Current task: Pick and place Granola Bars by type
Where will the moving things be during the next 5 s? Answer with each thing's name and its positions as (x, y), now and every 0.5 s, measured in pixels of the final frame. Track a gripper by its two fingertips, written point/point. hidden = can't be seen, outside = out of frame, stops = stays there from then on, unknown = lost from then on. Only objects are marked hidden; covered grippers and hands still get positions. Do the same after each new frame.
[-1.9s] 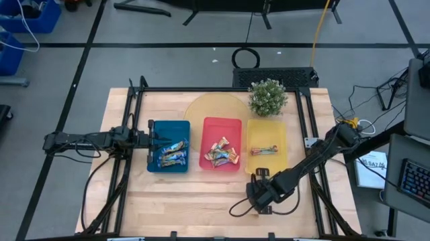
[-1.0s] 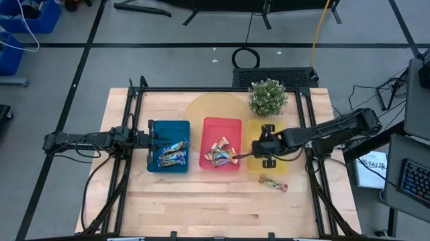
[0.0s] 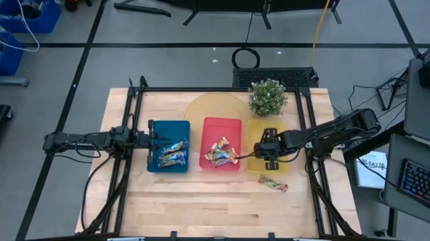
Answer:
orange granola bar: (273, 183) (273, 183) (273, 183) hidden hidden hidden hidden hidden (264, 185) hidden hidden
robot's right gripper: (264, 153)/(264, 147) (264, 161)/(264, 155) (270, 185)/(270, 185) (267, 196)/(269, 189) (269, 195)/(273, 184) (275, 193)/(279, 184) (273, 198)/(275, 191) (271, 200)/(271, 198) (260, 169)/(260, 168) (271, 139)/(271, 138) (268, 146)/(268, 144)

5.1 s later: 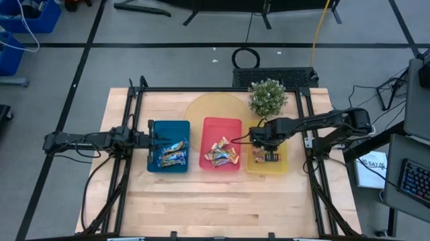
robot's right gripper: (268, 146)/(268, 144) (268, 143)/(269, 137) (264, 150)/(264, 148) (273, 143)/(273, 143) (278, 136)/(278, 136) (271, 143)/(271, 143) stops

